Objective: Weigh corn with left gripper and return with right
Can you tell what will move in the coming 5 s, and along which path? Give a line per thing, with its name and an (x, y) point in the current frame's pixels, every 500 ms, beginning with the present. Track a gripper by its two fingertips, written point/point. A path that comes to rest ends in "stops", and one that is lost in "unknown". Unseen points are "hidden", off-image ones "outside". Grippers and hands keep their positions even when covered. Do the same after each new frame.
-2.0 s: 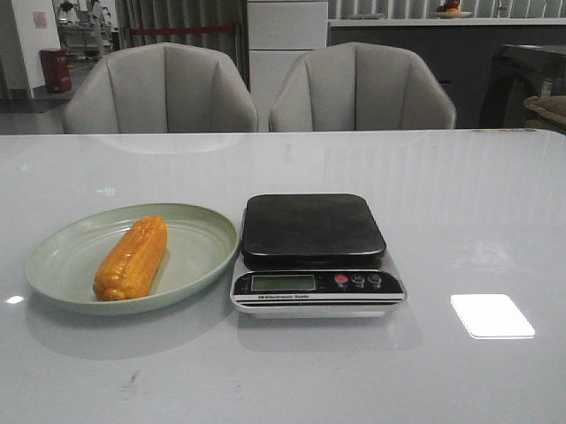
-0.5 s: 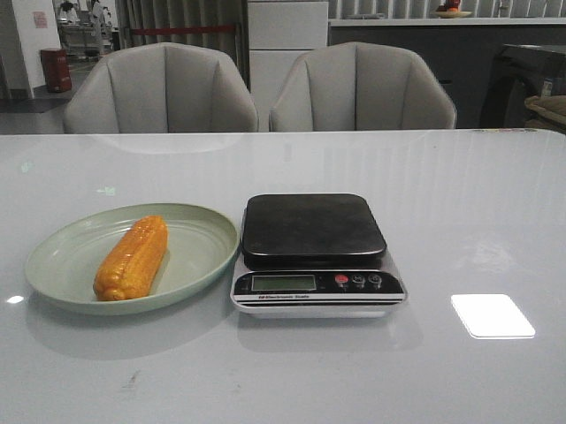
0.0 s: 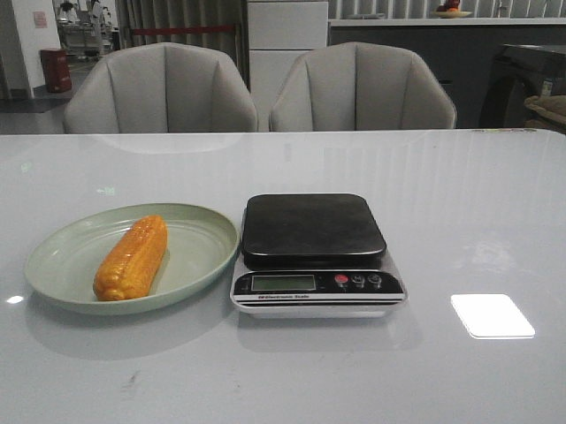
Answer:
orange corn cob: (132, 258) (132, 258) (132, 258) (132, 258) (132, 258) (231, 180) (286, 207) (300, 215) stops
robot's left gripper: outside outside outside (74, 225)/(129, 229) (118, 276)/(164, 277) (229, 190)/(257, 189) (298, 218)/(334, 213) (286, 187)/(336, 181) (119, 93)/(175, 85) outside outside

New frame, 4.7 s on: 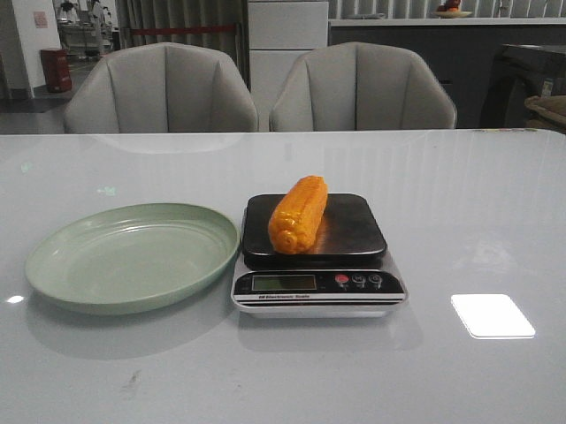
orange corn cob: (298, 215) (298, 215) (298, 215) (298, 215) (298, 215) (298, 215) (282, 210) (223, 199) (127, 240) (131, 253) (131, 253)
robot's right gripper: outside outside outside outside (346, 123)/(417, 134) (264, 170)/(322, 181) (269, 234)/(319, 243) (183, 213)/(232, 221) (92, 259)/(150, 268) (99, 186)/(171, 202) (254, 103)/(322, 109)

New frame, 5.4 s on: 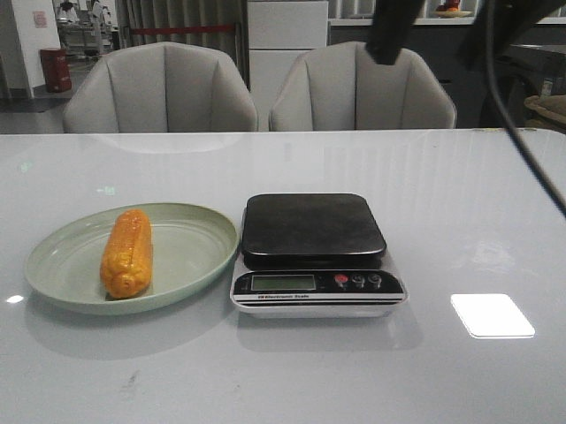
robot's right gripper: (388, 70)/(465, 76) outside outside outside outside outside outside outside outside outside outside

